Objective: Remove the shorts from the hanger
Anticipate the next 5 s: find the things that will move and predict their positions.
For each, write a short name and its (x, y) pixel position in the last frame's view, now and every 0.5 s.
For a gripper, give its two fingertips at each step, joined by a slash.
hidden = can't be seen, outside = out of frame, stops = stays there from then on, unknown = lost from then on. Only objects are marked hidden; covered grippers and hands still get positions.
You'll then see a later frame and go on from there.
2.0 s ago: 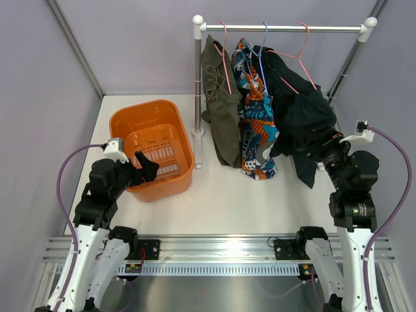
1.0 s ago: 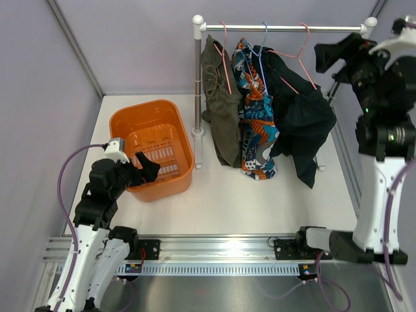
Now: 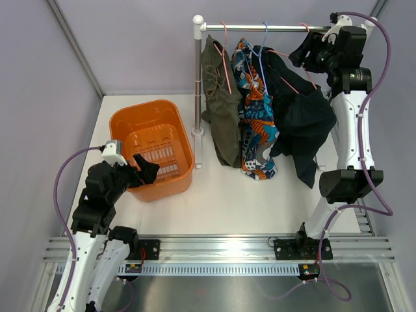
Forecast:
black shorts: (297, 114) (296, 114) (294, 114) (293, 114) (293, 114) (287, 120) (293, 123) (298, 149) (297, 207) (293, 218) (291, 219)
pink wire hanger: (294, 70) (294, 69) (293, 69) (293, 69) (293, 69) (293, 72) (304, 81) (313, 112) (307, 170) (289, 185) (285, 181)
robot's left gripper: (137, 167)/(158, 165) (137, 167)/(158, 165) (138, 168)/(158, 165) (138, 168)/(158, 165) (138, 168)/(158, 165) (138, 168)/(159, 165) (138, 168)/(159, 165) (142, 167)/(162, 166) (173, 168)/(189, 174) (209, 165)/(226, 177) (231, 163)/(251, 172)
robot's right gripper: (291, 56)/(305, 60) (280, 59)/(294, 60) (285, 54)/(297, 54) (287, 58)/(297, 58) (287, 57)/(297, 58) (292, 57)/(292, 57) (305, 52)/(305, 52) (320, 93)/(320, 93) (306, 154)/(306, 154) (281, 172)/(281, 172) (276, 166)/(276, 166)

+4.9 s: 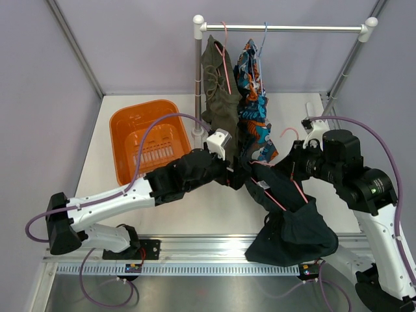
black shorts: (291, 219) (291, 218) (291, 217) (288, 209) (286, 208) (264, 209) (229, 204) (142, 118) (129, 111) (153, 132) (164, 145)
pink wire hanger: (285, 181) (285, 178) (284, 176) (281, 171) (286, 169) (295, 153) (303, 128) (308, 130) (307, 130) (319, 129) (325, 119)
robot's left gripper: (230, 163)/(250, 172) (236, 163)/(256, 172) (245, 164)/(248, 165) (244, 148)/(244, 148) (237, 145)/(237, 145) (263, 219)/(263, 219) (214, 156)/(214, 156) (92, 26)/(92, 26) outside (143, 73)/(143, 73) (141, 130)/(162, 122)
robot's right gripper: (276, 166)/(276, 166) (277, 162)/(277, 162) (277, 161)/(277, 161) (281, 159)/(281, 159) (289, 160)/(289, 160) (295, 138)/(295, 138) (306, 108)/(306, 108) (309, 111)/(309, 111) (306, 110)/(306, 110) (315, 114)/(315, 114) (336, 99)/(336, 99)

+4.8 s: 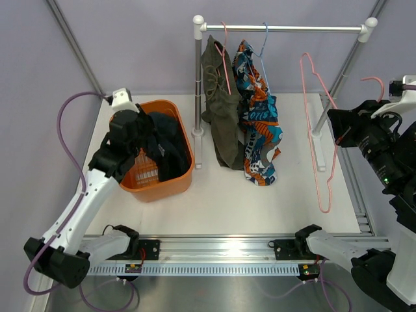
pink wire hanger: (327, 127) (323, 106) (318, 88) (316, 79) (314, 70) (310, 69) (311, 74) (314, 74) (311, 74) stops
robot's left gripper: (145, 118)/(149, 116) (144, 134)/(166, 129) (140, 148)/(163, 148) (139, 161)/(162, 162) (137, 166)/(160, 168) (138, 167)/(161, 169) (138, 167)/(161, 169) (139, 167)/(161, 169) (138, 167)/(161, 170) (135, 168)/(158, 171) (135, 168)/(158, 171)
robot's right gripper: (331, 109)/(331, 109) (331, 86)/(331, 86) (320, 68)/(320, 68) (317, 61)/(317, 61) (321, 46)/(321, 46) (311, 53)/(311, 53) (308, 60)/(311, 60) (318, 59)/(330, 63) (280, 56)/(294, 56) (256, 67)/(269, 67) (254, 61)/(266, 61)

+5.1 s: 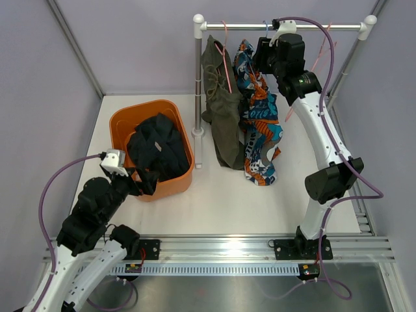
pink wire hanger: (311, 73) (309, 73) (312, 74) (315, 75) (315, 75) (320, 75) (319, 75) (314, 73) (313, 71) stops
blue and orange patterned shorts: (259, 114) (257, 111) (257, 112) (259, 112) (258, 112) (257, 111) (259, 111) (271, 117) (288, 170) (294, 196) (296, 202)
blue wire hanger: (259, 70) (259, 68) (259, 70) (261, 70) (259, 70) (259, 69) (264, 70) (282, 78) (296, 129) (300, 158) (302, 165)
robot's left gripper: (135, 168)/(158, 171) (135, 168)/(158, 172) (135, 168)/(158, 172) (135, 168)/(158, 172) (136, 169)/(159, 172) (136, 169)/(159, 172) (136, 169)/(159, 172) (136, 169)/(159, 172) (156, 167)/(176, 172) (226, 136)/(249, 148) (264, 135)/(289, 145)
robot's right gripper: (254, 59)/(266, 59) (254, 58)/(265, 58) (256, 57)/(268, 57) (257, 50)/(270, 50) (252, 54)/(264, 55) (256, 56)/(262, 56) (262, 56)/(262, 56) (283, 52)/(283, 52) (294, 111)/(294, 111) (296, 143)/(296, 143) (300, 147)/(300, 147)

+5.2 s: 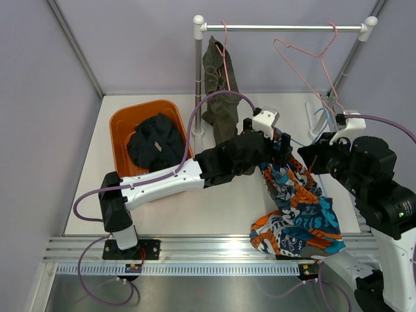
blue and orange patterned shorts: (297, 203) (297, 202) (296, 198) (298, 203) (290, 215) (240, 204) (136, 118) (144, 112) (164, 117) (172, 126) (150, 125)
blue wire hanger: (302, 166) (302, 166) (302, 165) (306, 164) (305, 156) (302, 147) (308, 149) (308, 155) stops
robot's left gripper: (266, 137)/(291, 147) (274, 139)/(276, 140) (264, 121)/(265, 121) (266, 147)/(266, 147) (258, 206)/(258, 206) (201, 168)/(203, 169) (84, 5)/(84, 5) (130, 31)/(130, 31) (171, 38)/(171, 38) (155, 39)/(155, 39) (81, 71)/(81, 71)
robot's right gripper: (300, 149)/(300, 149) (300, 150)/(300, 150) (300, 153)/(300, 153) (303, 153)/(303, 153) (300, 138)/(300, 138) (298, 126)/(298, 126) (304, 128)/(304, 128) (303, 134)/(303, 134) stops

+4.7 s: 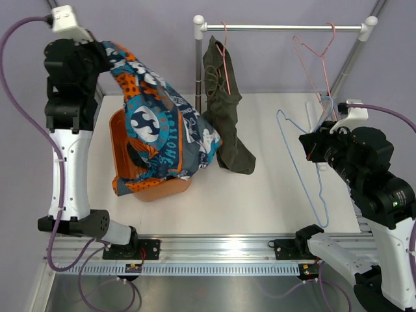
blue and orange patterned shorts: (163, 124) (140, 127) (150, 143) (156, 152) stops
blue wire hanger: (307, 157) (306, 158) (302, 156) (299, 151) (293, 134) (294, 101) (298, 72) (291, 72) stops
robot's left gripper: (103, 44)/(103, 44) (76, 68)/(76, 67) (153, 118)/(153, 118) (162, 151)/(175, 139) (147, 112)/(165, 104) (144, 139)/(164, 142) (144, 163)/(164, 168) (143, 164)/(164, 169) (143, 164)/(163, 169) (137, 168)/(159, 172) (135, 168)/(157, 172)
robot's right gripper: (302, 136)/(302, 136) (301, 138)/(301, 138) (298, 138)/(298, 138) (293, 131)/(293, 131) (289, 120)/(289, 120) (282, 83)/(282, 83) (292, 56)/(292, 56) (285, 58)/(285, 58) (282, 60)/(292, 60) (297, 64)/(312, 66) (245, 64)/(259, 63)

